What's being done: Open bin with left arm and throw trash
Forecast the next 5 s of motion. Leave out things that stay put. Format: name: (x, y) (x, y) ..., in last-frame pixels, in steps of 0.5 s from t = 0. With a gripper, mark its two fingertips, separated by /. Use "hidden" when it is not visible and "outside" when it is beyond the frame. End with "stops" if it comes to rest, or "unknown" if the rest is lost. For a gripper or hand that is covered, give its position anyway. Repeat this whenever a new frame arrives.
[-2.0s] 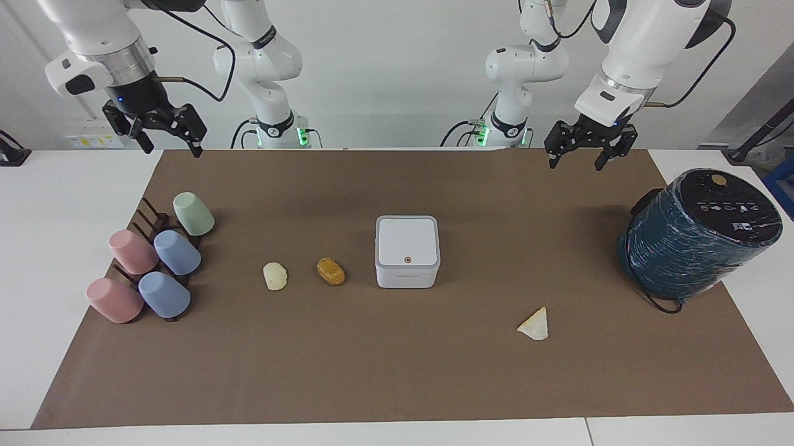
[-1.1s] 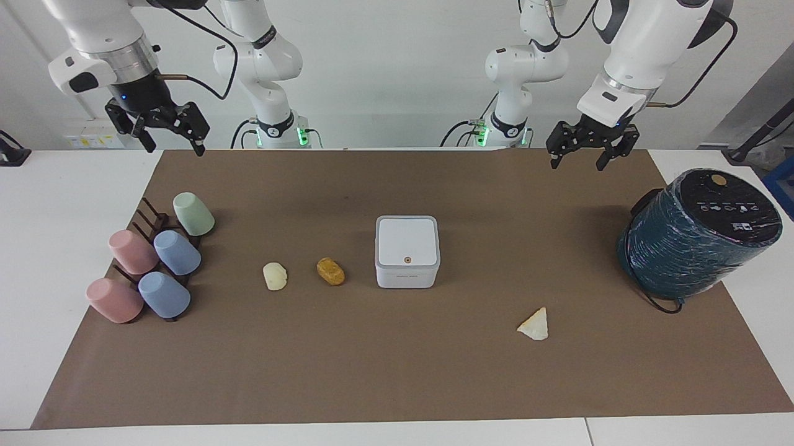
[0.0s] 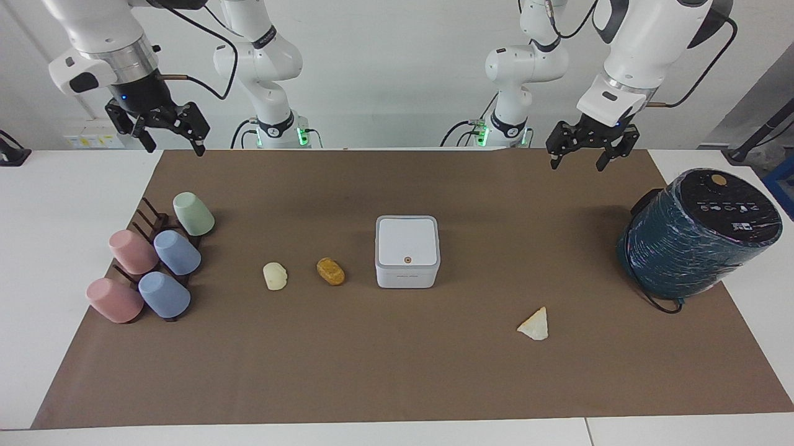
cream oval food scrap: (274, 275) (274, 275) (274, 275) (274, 275) (274, 275) (274, 275) (274, 275) (276, 277) (268, 273) (268, 263) (286, 248)
robot's left gripper: (556, 166)/(598, 168) (554, 166)/(597, 168) (550, 166)/(593, 168) (537, 169)/(567, 171) (502, 191)/(502, 191) (451, 226)/(452, 226) (429, 242)/(429, 241) (410, 255)/(410, 255) (408, 259)/(409, 258) (409, 258)/(409, 258) (443, 241)/(443, 241)
robot's right gripper: (154, 150)/(199, 153) (170, 176)/(214, 178) (204, 212)/(245, 209) (220, 261)/(258, 248) (244, 275)/(279, 260) (253, 276)/(286, 262) (262, 281)/(289, 270) (272, 279)/(280, 276) (268, 272)/(273, 271) (270, 263)/(275, 262) (270, 248)/(275, 247)

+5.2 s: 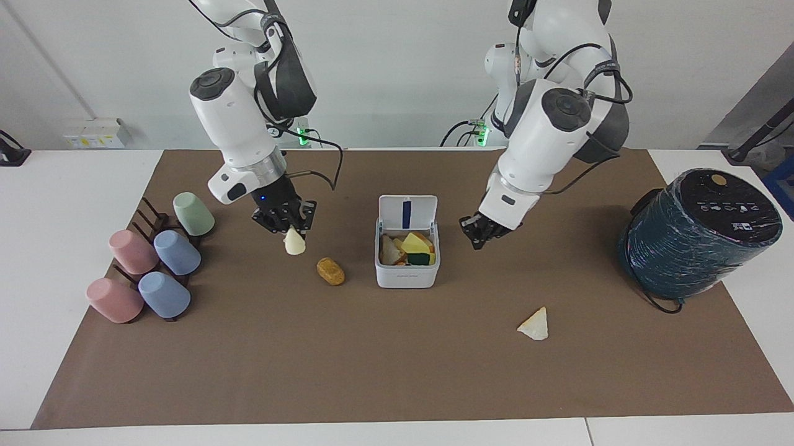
cream oval food scrap: (294, 242) (361, 243) (394, 246) (409, 244) (394, 251) stops
pale triangular food scrap: (535, 326) (535, 326) (535, 326) (535, 326) (535, 326) (530, 325) (521, 321) (499, 302) (455, 270) (415, 244) (414, 247)
robot's left gripper: (474, 246)/(474, 246) (520, 277)/(531, 277) (514, 294)/(554, 301) (524, 318)/(564, 328) (514, 315)/(550, 327) (517, 317)/(541, 326) (525, 315)/(537, 320) (501, 299)/(508, 301) (453, 253)/(459, 255) (414, 236)/(421, 238) (400, 228)/(429, 234)
robot's right gripper: (296, 242)/(300, 242) (363, 245)/(368, 244) (394, 249)/(398, 247) (401, 247)/(414, 242) (388, 248)/(423, 234) (372, 252)/(409, 239) (306, 270)/(343, 251) (302, 276)/(332, 253) (313, 278)/(341, 256) (316, 286)/(341, 265) (325, 282)/(337, 273)

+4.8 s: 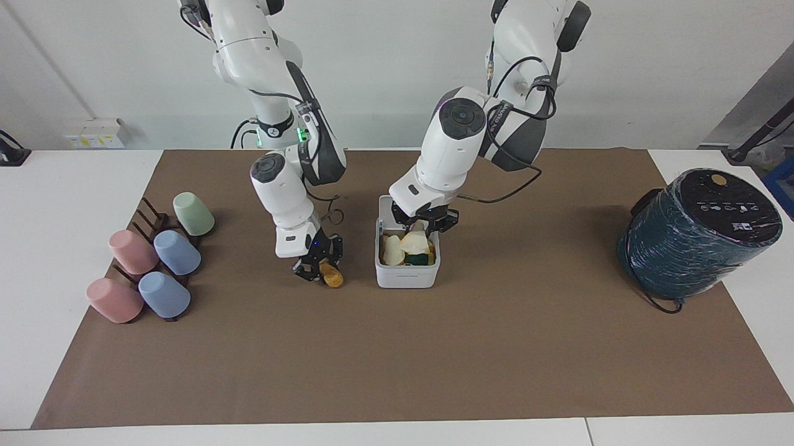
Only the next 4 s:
orange-brown nugget: (330, 274) (319, 269) (329, 258) (369, 243) (396, 235) (399, 234) (391, 240) stops
robot's left gripper: (407, 232)/(425, 235) (399, 227)/(434, 233) (457, 225)/(492, 226) (542, 208)/(579, 209) (563, 174)/(602, 175) (559, 174)/(602, 175) (559, 179)/(603, 180) (557, 182)/(601, 183) (553, 185)/(596, 187)
robot's right gripper: (324, 283)/(336, 273) (314, 278)/(327, 269) (316, 266)/(331, 258) (370, 245)/(385, 237) (389, 242)/(404, 235) (394, 240)/(409, 232) (383, 244)/(417, 227) (335, 262)/(374, 249) (233, 236)/(280, 231)

